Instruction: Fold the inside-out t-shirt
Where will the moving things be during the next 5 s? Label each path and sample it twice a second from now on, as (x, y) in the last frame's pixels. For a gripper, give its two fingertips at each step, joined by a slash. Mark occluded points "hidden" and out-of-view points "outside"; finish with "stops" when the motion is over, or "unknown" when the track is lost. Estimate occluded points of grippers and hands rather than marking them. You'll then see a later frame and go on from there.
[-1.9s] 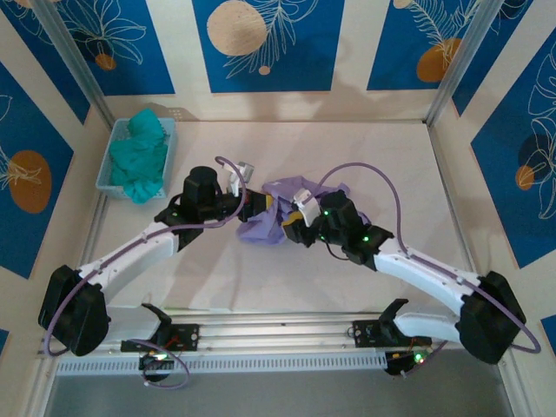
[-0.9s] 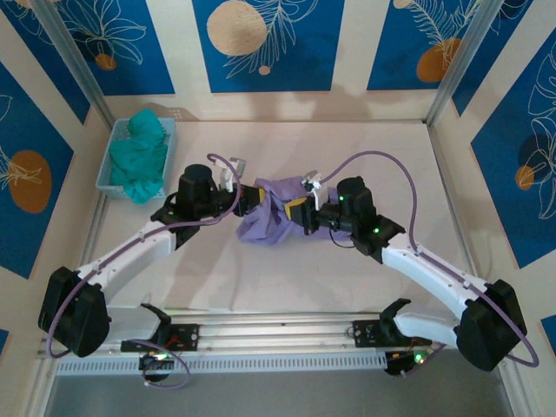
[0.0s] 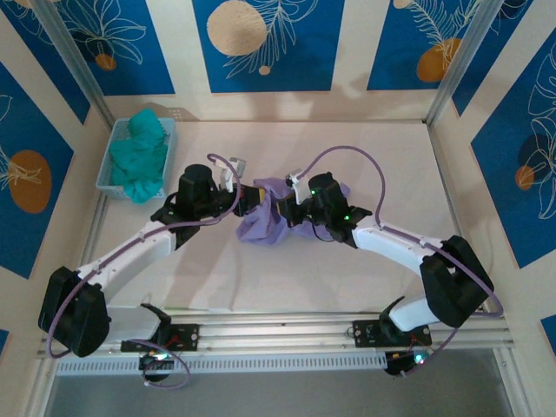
robot's left gripper: (263, 191)/(263, 191) (253, 185)/(253, 185) (239, 173)/(248, 175) (234, 186)/(244, 188) (251, 196)/(263, 198) (254, 196)/(256, 196) (266, 170)/(266, 170) (270, 174)/(270, 174) (268, 175)/(268, 175) (251, 178)/(260, 180) (251, 195)/(261, 200)
robot's right gripper: (279, 203)/(279, 203) (287, 193)/(287, 193) (275, 194)/(275, 194) (267, 208)/(281, 203) (279, 203)/(279, 203) (285, 199)/(285, 199) (300, 175)/(300, 175) (294, 202)/(305, 192) (281, 193)/(281, 193) (283, 200)/(283, 200) (284, 197)/(284, 197)

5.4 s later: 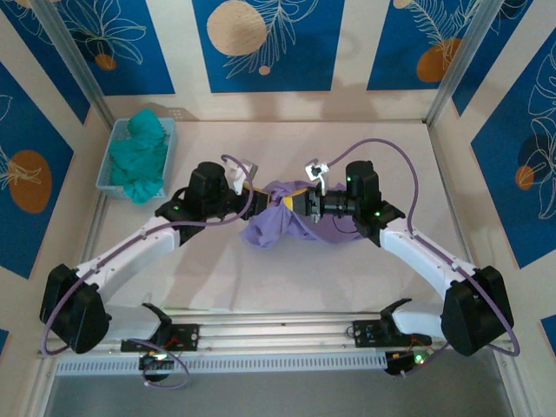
robot's left gripper: (260, 192)/(269, 197) (272, 195)/(272, 195) (274, 190)/(274, 190) (273, 191)/(273, 191) (266, 184)/(266, 184) (260, 181)/(260, 181) (261, 183)/(261, 183) (253, 180)/(255, 180) (249, 194)/(258, 197) (260, 210)/(270, 214) (265, 203)/(265, 203)
robot's right gripper: (285, 199)/(285, 199) (289, 198)/(289, 198) (296, 192)/(299, 190) (293, 217)/(301, 207) (292, 218)/(292, 218) (299, 219)/(303, 216) (274, 217)/(285, 205) (277, 207)/(277, 207) (276, 204)/(276, 204) (277, 202)/(277, 202) (282, 200)/(282, 200)

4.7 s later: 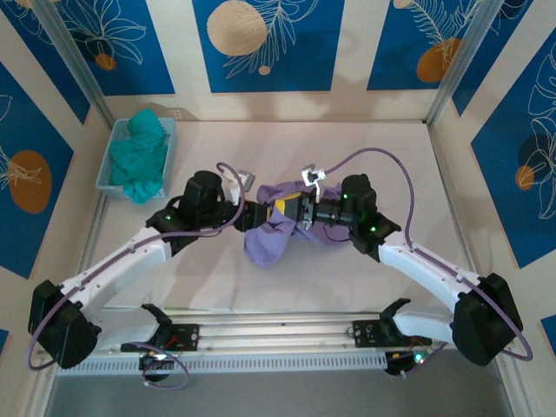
robot's left gripper: (261, 208)/(270, 211) (260, 196)/(260, 196) (257, 184)/(257, 184) (259, 187)/(259, 187) (253, 187)/(253, 187) (250, 195)/(253, 196) (249, 206)/(257, 209) (261, 200)/(261, 200) (250, 185)/(250, 185) (240, 194)/(240, 194) (233, 197)/(247, 208)
robot's right gripper: (277, 202)/(277, 202) (294, 197)/(294, 197) (294, 203)/(298, 200) (277, 217)/(284, 208) (281, 206)/(281, 206) (281, 197)/(281, 197) (280, 195)/(280, 195) (285, 200)/(285, 200) (295, 203)/(295, 203) (298, 201)/(298, 201) (288, 202)/(288, 202)

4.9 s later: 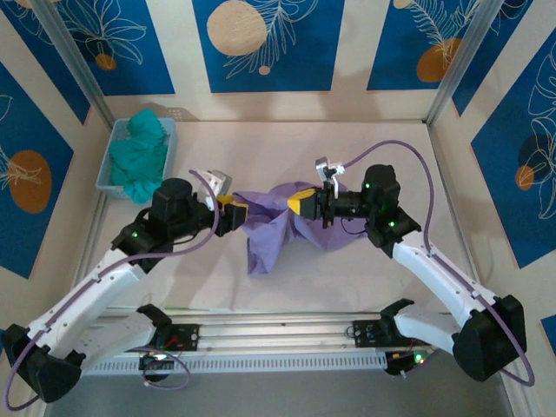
robot's left gripper: (234, 199)/(247, 207) (243, 195)/(257, 212) (271, 210)/(272, 210) (269, 202)/(269, 202) (268, 202)/(268, 202) (259, 200)/(261, 201) (240, 197)/(254, 205) (270, 213)/(277, 220) (278, 214)/(279, 215) (276, 209)/(276, 209) (272, 206)/(272, 206)
robot's right gripper: (288, 202)/(288, 202) (289, 207)/(289, 207) (293, 199)/(296, 197) (292, 228)/(301, 223) (279, 226)/(283, 225) (282, 220)/(282, 220) (283, 218)/(283, 218) (283, 219)/(283, 219) (283, 220)/(283, 220) (283, 227)/(288, 219) (293, 221)/(293, 221)

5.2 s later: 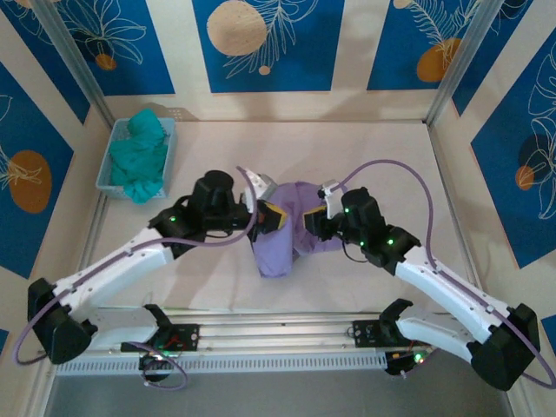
robot's left gripper: (286, 217)/(286, 217) (312, 251)/(317, 259) (283, 258)/(293, 269) (287, 267)/(288, 268) (271, 267)/(271, 267) (267, 279)/(267, 279) (257, 260)/(257, 260) (226, 258)/(237, 264) (252, 251)/(267, 260) (267, 255)/(275, 260) (268, 248)/(268, 248)
robot's right gripper: (305, 215)/(311, 212) (330, 201)/(343, 200) (313, 240)/(326, 240) (313, 245)/(325, 246) (310, 253)/(319, 254) (317, 252)/(317, 252) (304, 251)/(311, 250) (284, 279)/(287, 278) (297, 253)/(305, 251) (298, 260)/(306, 259) (301, 251)/(301, 251)

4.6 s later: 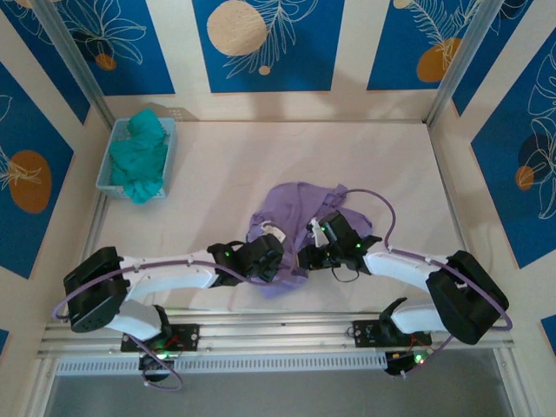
purple t-shirt: (301, 232) (301, 232) (301, 232) (300, 233) (300, 236) (299, 235) (298, 233) (290, 224) (283, 215) stops
robot's left gripper: (270, 256)/(274, 259) (266, 246)/(266, 246) (260, 241)/(260, 241) (291, 280)/(291, 280) (300, 294)/(303, 299) (257, 232)/(272, 240) (264, 232)/(267, 232) (243, 180)/(250, 183) (226, 220)/(246, 223) (236, 212)/(248, 213) (239, 191)/(239, 191)
robot's right gripper: (299, 260)/(303, 259) (301, 249)/(301, 249) (294, 257)/(302, 255) (318, 240)/(328, 239) (319, 238)/(328, 237) (312, 218)/(326, 218) (296, 205)/(298, 205) (305, 158)/(306, 157) (304, 228)/(318, 226) (275, 197)/(289, 196) (289, 192)/(289, 192)

